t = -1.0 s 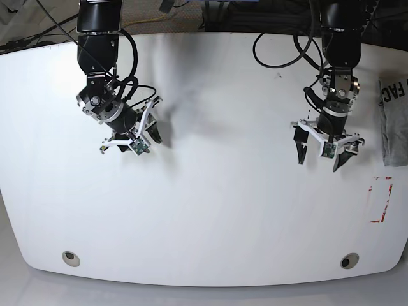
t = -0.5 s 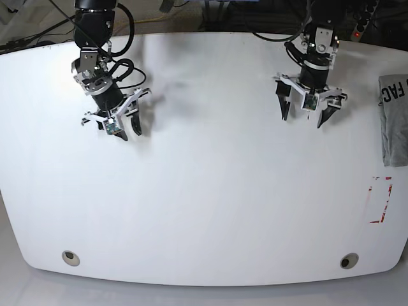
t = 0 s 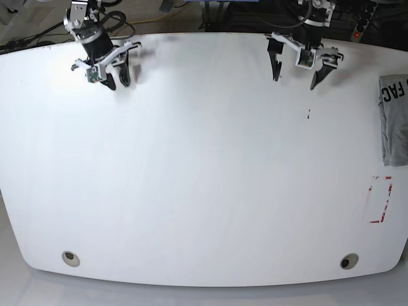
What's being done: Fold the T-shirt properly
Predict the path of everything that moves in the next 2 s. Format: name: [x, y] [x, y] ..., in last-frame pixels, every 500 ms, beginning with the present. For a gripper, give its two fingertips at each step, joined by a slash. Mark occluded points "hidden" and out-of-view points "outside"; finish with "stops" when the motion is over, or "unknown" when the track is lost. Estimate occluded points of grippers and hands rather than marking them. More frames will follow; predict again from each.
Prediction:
robot's left gripper: [311, 86]/[280, 78] [307, 38]/[282, 31] outside outside outside
robot's right gripper: [122, 86]/[111, 89] [119, 24]/[108, 26] outside outside outside

